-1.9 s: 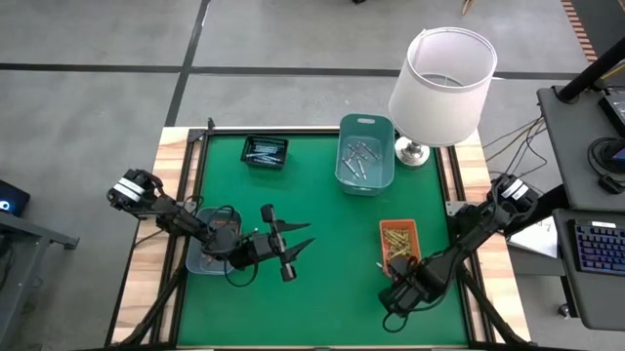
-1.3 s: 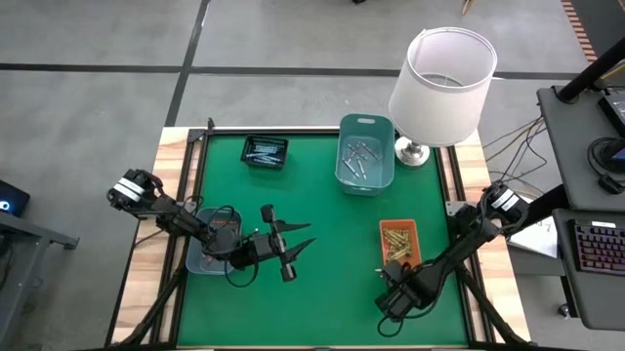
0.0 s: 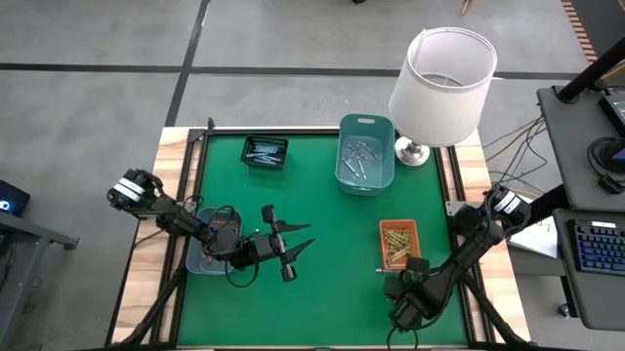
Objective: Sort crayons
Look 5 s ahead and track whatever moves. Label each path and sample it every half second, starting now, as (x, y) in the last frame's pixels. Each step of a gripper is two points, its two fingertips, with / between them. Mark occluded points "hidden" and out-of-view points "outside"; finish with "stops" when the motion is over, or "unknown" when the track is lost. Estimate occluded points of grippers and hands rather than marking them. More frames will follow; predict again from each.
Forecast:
robot's left gripper: (311, 226)/(315, 238) (312, 227)/(315, 239) (312, 227)/(315, 239) (315, 238)/(317, 251) (317, 262)/(315, 275) (317, 270)/(314, 283) (318, 266)/(316, 278) (320, 259)/(319, 270) (320, 264)/(320, 265) (300, 225)/(300, 226) (228, 221)/(228, 221)
robot's right gripper: (407, 296)/(408, 289) (409, 289)/(410, 280) (407, 288)/(407, 287) (396, 294)/(396, 294) (353, 297)/(353, 297) (324, 278)/(324, 278) (319, 269)/(319, 269) (314, 263)/(314, 263) (313, 264)/(313, 263) (317, 253)/(319, 243) (317, 248)/(319, 239)

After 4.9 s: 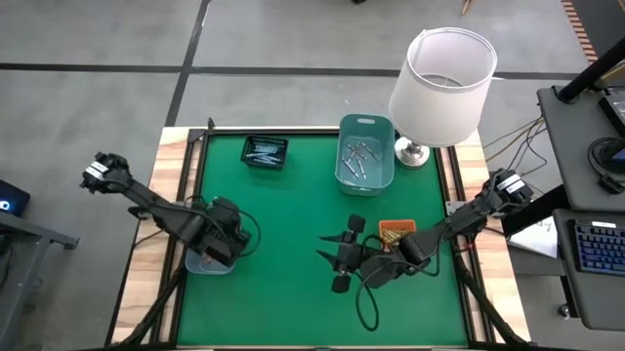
robot's left gripper: (236, 217)/(236, 217) (209, 227)/(211, 228) (214, 222)/(219, 225) (232, 217)/(237, 220) (252, 205)/(257, 210) (253, 210)/(257, 215) (253, 211)/(257, 216) stops
robot's right gripper: (317, 248)/(319, 238) (316, 249)/(319, 238) (317, 254)/(319, 244) (342, 274)/(343, 265) (368, 275)/(368, 266) (373, 275)/(372, 265) (380, 272)/(377, 262) (379, 270)/(378, 266) (371, 276)/(371, 276) (354, 279)/(353, 279) (300, 263)/(300, 263)

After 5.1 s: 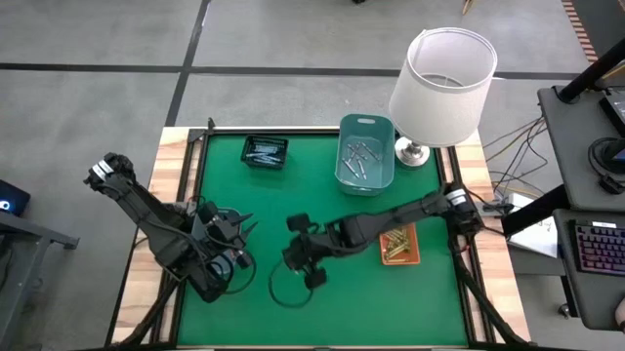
robot's left gripper: (253, 215)/(257, 221) (252, 213)/(255, 219) (250, 211)/(254, 217) (250, 212)/(254, 218) (251, 212)/(255, 218) (263, 225)/(266, 231) (296, 232)/(298, 239) (305, 238)/(303, 242) (274, 217)/(273, 220) (248, 203)/(248, 205) (238, 203)/(238, 206)
robot's right gripper: (289, 254)/(289, 254) (286, 156)/(286, 156) (341, 132)/(341, 132) (357, 145)/(357, 144) (352, 152)/(354, 147) (339, 180)/(340, 175) (354, 199)/(354, 193) (358, 198)/(358, 193) (356, 203)/(356, 197) (362, 202)/(362, 196) (376, 199)/(375, 194)

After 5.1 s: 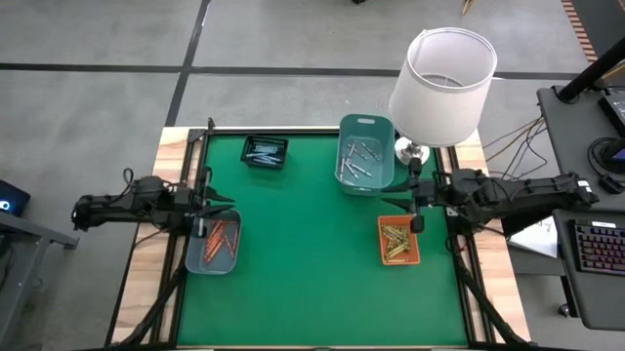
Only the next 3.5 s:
robot's left gripper: (236, 203)/(235, 205) (234, 203)/(233, 205) (240, 206)/(240, 209) (246, 210)/(246, 213) (250, 197)/(250, 200) stops
robot's right gripper: (380, 198)/(380, 193) (402, 193)/(402, 187) (408, 194)/(408, 189) (396, 204)/(396, 200) (390, 210)/(390, 207) stops

